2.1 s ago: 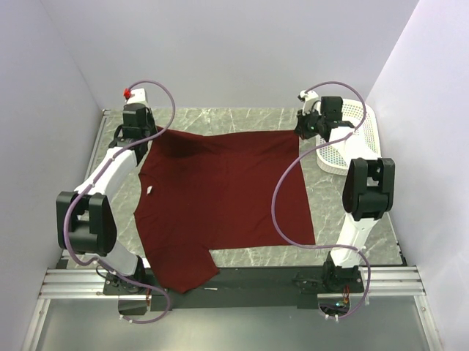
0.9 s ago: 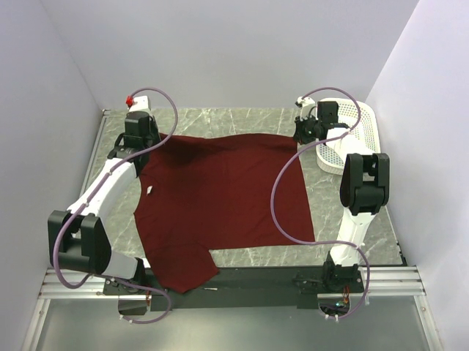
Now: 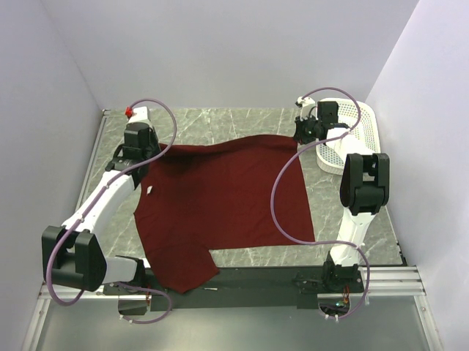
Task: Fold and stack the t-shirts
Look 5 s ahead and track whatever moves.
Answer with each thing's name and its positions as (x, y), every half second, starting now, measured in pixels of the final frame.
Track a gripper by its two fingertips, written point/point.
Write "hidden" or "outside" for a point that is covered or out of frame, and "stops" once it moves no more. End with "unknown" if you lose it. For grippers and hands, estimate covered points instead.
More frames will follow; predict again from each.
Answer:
robot's left gripper: (156, 146)/(156, 146) (156, 147)/(156, 147) (155, 148)/(155, 148) (155, 148)/(155, 148) (155, 152)/(155, 152) (154, 154)/(154, 154) (154, 155)/(154, 155) (154, 161)/(154, 161) (154, 164)/(154, 164) (145, 170)/(159, 167) (165, 174)/(178, 171)
robot's right gripper: (295, 138)/(295, 138) (295, 139)/(295, 139) (295, 139)/(295, 139) (296, 140)/(296, 140) (296, 141)/(296, 141) (295, 147)/(300, 145) (294, 145)/(305, 139) (293, 146)/(303, 140) (292, 146)/(303, 140) (292, 146)/(303, 140) (290, 148)/(300, 142)

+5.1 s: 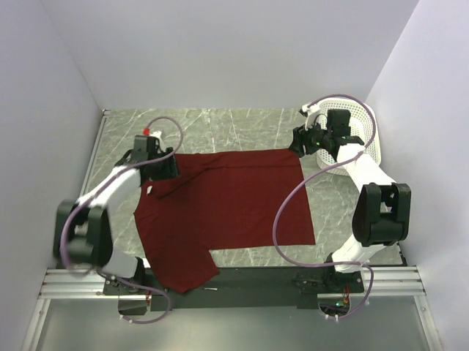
robot's left gripper: (167, 175)/(180, 173) (178, 168)/(187, 167) (177, 171)/(186, 171) (176, 174)/(184, 173) (175, 172)/(183, 172) (178, 173)/(180, 173) (177, 171)/(178, 171) (185, 183)/(188, 183) (182, 180)/(195, 181) (188, 181)/(193, 181) (200, 186)/(205, 186)

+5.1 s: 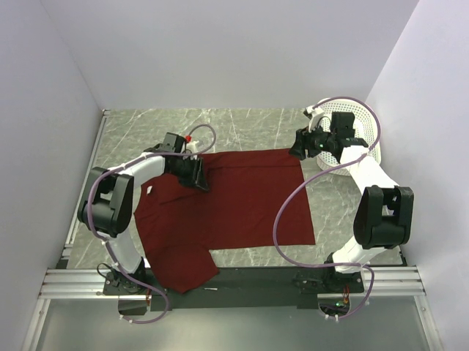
robot's left gripper: (202, 188)/(207, 188) (156, 157)/(180, 156) (137, 183)/(158, 173) (108, 196)/(128, 187) (104, 201)/(124, 192) (106, 201)/(127, 193) (149, 198)/(167, 192) (175, 208)/(188, 204) (178, 210)/(187, 209) (178, 213)/(184, 213) (180, 214)/(182, 214)
robot's right gripper: (289, 152)/(299, 147) (280, 173)/(287, 160) (235, 267)/(223, 248) (201, 295)/(191, 277) (189, 297)/(184, 285) (190, 239)/(190, 239) (213, 209)/(217, 198) (240, 176)/(245, 167) (250, 169)/(254, 160) stops

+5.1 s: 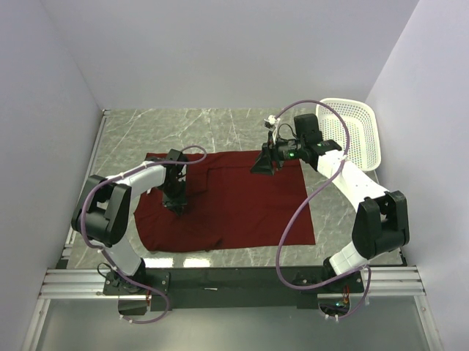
dark red t-shirt: (223, 200) (223, 200) (223, 200) (223, 200) (223, 200) (223, 199) (223, 193) (223, 188) (222, 184) stops
robot's left gripper: (180, 214)/(181, 214) (181, 204)/(181, 204) (181, 200)/(181, 200) (181, 200)/(181, 200) (181, 200)/(181, 200) (179, 198)/(179, 198) (172, 178)/(172, 178) (166, 157)/(166, 157) (162, 146)/(162, 146) (154, 144)/(154, 144) (154, 144)/(154, 144)
robot's right gripper: (250, 170)/(255, 161) (254, 179)/(257, 167) (302, 240)/(300, 223) (314, 244)/(313, 234) (313, 243)/(312, 238) (310, 237)/(310, 236) (307, 224)/(307, 224) (306, 210)/(306, 210) (305, 203)/(305, 203) (308, 201)/(308, 201) (307, 197)/(307, 197)

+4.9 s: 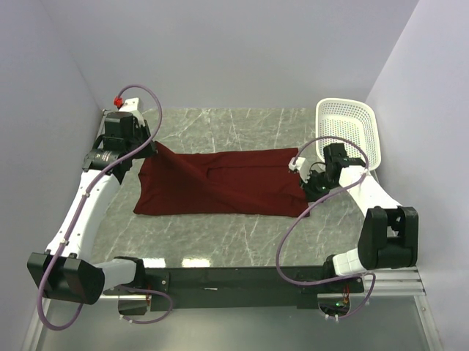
robot's left gripper: (154, 144)/(154, 144) (156, 145)/(156, 145) (159, 144)/(159, 144) (163, 137)/(163, 137) (164, 133)/(164, 133) (165, 134)/(165, 134) (165, 134)/(165, 134) (166, 134)/(166, 134) (168, 143)/(168, 143) (175, 165)/(175, 165) (179, 212)/(182, 211)
robot's right gripper: (307, 200)/(307, 200) (306, 190)/(306, 190) (305, 190)/(305, 190) (305, 190)/(306, 189) (308, 190)/(308, 189) (309, 189)/(309, 189) (308, 190)/(309, 189) (304, 191)/(310, 184) (280, 169)/(284, 163) (242, 169)/(244, 163) (234, 176)/(236, 171)

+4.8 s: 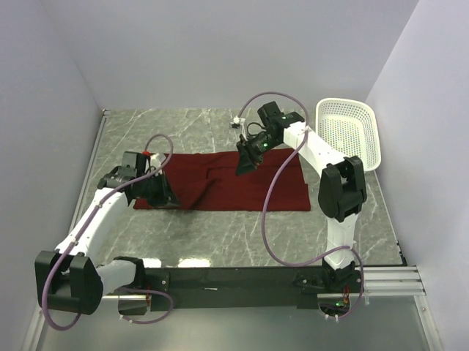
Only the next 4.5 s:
robot's left gripper: (180, 203)/(180, 203) (169, 199)/(181, 195) (180, 195)/(189, 192) (182, 193)/(191, 191) (186, 196)/(191, 195) (190, 191)/(190, 191) (193, 162)/(193, 162) (193, 160)/(193, 160) (202, 176)/(202, 176) (200, 188)/(210, 189)
robot's right gripper: (236, 174)/(238, 169) (238, 187)/(239, 182) (244, 193)/(245, 188) (245, 192)/(247, 187) (246, 190)/(248, 185) (248, 189)/(250, 184) stops

